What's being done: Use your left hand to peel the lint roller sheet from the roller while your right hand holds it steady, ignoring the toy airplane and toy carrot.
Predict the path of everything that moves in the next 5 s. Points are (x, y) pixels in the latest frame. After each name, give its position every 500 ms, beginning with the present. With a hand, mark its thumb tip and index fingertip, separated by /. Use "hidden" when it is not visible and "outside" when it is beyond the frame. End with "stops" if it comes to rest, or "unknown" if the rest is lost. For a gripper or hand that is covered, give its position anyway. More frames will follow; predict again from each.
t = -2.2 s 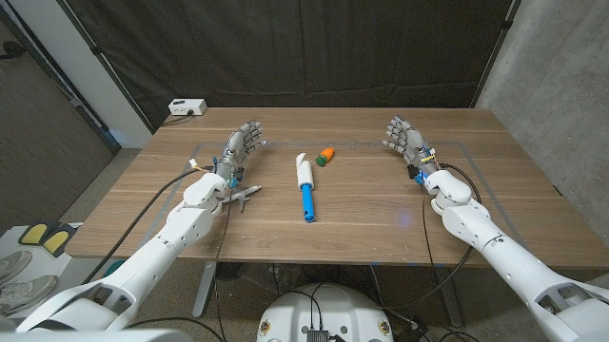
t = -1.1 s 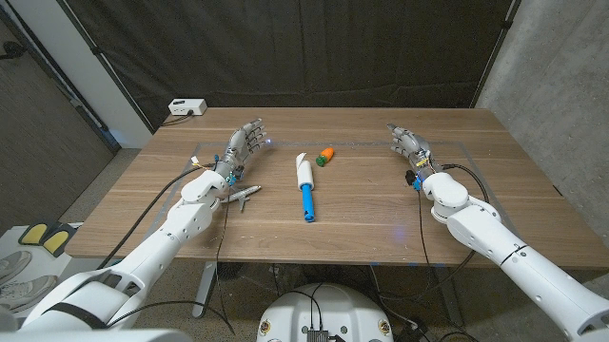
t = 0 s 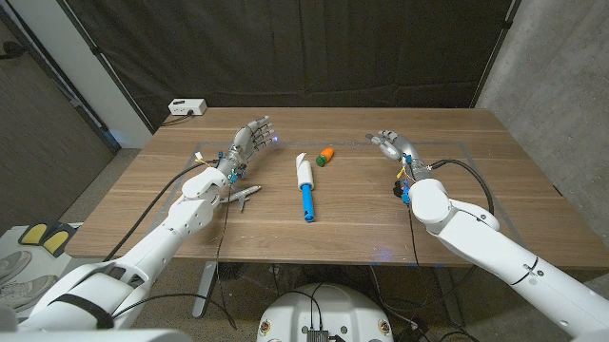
right robot hand: (366, 136)/(379, 132) (355, 142)/(370, 135) (339, 148)/(356, 139) (325, 158)/(343, 146) (315, 167)/(335, 154) (306, 175)/(327, 163) (302, 182)/(322, 168) (299, 188)/(318, 174) (297, 194)/(315, 178) (298, 199)/(313, 181) (305, 203)/(312, 185)

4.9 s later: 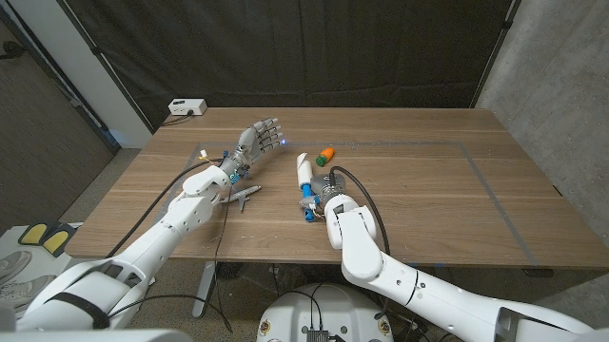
lint roller with blue handle: (305, 188) (302, 186) (300, 187) (299, 187) (300, 183) (311, 170) (327, 156) (328, 151) stops
white lint roller sheet: (304, 171) (288, 180) (287, 178) (286, 176) (287, 172) (299, 157) (316, 139) (317, 134) stops
left robot hand: (263, 123)/(278, 119) (263, 123)/(278, 120) (263, 123)/(279, 121) (264, 123)/(280, 122) (265, 123)/(281, 121) (266, 122)/(282, 120) (269, 120)/(285, 118) (278, 109)/(290, 111) (290, 105)/(303, 107) (299, 112)/(309, 114) (306, 115)/(315, 117)
right robot hand: (302, 203)/(311, 184) (313, 201)/(314, 186) (310, 201)/(309, 186) (306, 200)/(304, 185) (305, 197)/(305, 184) (316, 186)/(314, 174) (330, 173)/(326, 161) (332, 170)/(328, 158) (329, 170)/(325, 159) stops

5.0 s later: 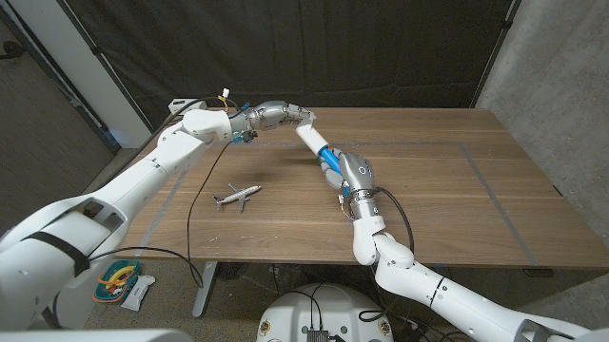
lint roller with blue handle: (324, 152) (324, 153) (323, 153) (321, 155) (321, 158) (322, 160) (323, 161) stops
white lint roller sheet: (312, 135) (312, 136) (311, 135) (308, 132) (308, 128) (311, 125) (313, 122) (315, 119) (317, 115) (318, 110) (319, 105)
left robot hand: (306, 115)/(315, 117) (314, 122)/(321, 118) (315, 122)/(319, 118) (307, 112)/(310, 110) (311, 107)/(315, 105) (315, 103)/(318, 101) (317, 99)/(321, 98) (319, 95)/(323, 94) (321, 88)/(325, 87) (323, 80)/(326, 79) (324, 73)/(328, 71)
right robot hand: (327, 171)/(323, 160) (327, 172)/(323, 160) (327, 172)/(322, 161) (326, 174)/(321, 162) (326, 175)/(321, 165) (327, 176)/(322, 167) (329, 177)/(323, 169) stops

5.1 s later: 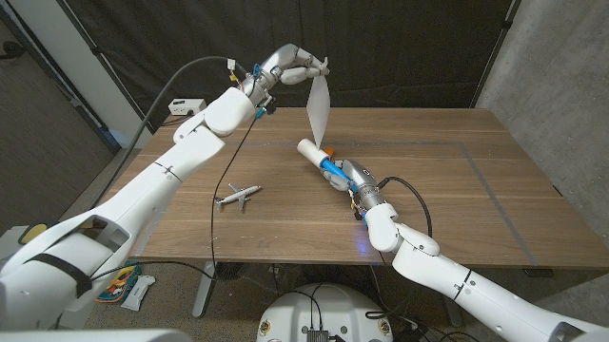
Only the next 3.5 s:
lint roller with blue handle: (325, 164) (325, 163) (323, 161) (328, 156) (340, 148) (353, 142) (363, 138) (369, 137)
white lint roller sheet: (319, 105) (315, 97) (311, 95) (306, 94) (298, 101) (285, 112) (272, 127) (265, 136)
left robot hand: (324, 71)/(328, 69) (324, 65)/(328, 64) (319, 63)/(323, 62) (311, 63)/(315, 61) (298, 71)/(302, 69) (282, 84)/(287, 82) (269, 101)/(274, 99) (265, 110)/(269, 107)
right robot hand: (332, 179)/(325, 172) (331, 178)/(324, 171) (328, 175)/(322, 168) (331, 171)/(326, 163) (341, 164)/(338, 156) (349, 160)/(348, 150) (358, 156)/(359, 146) (364, 155)/(364, 145)

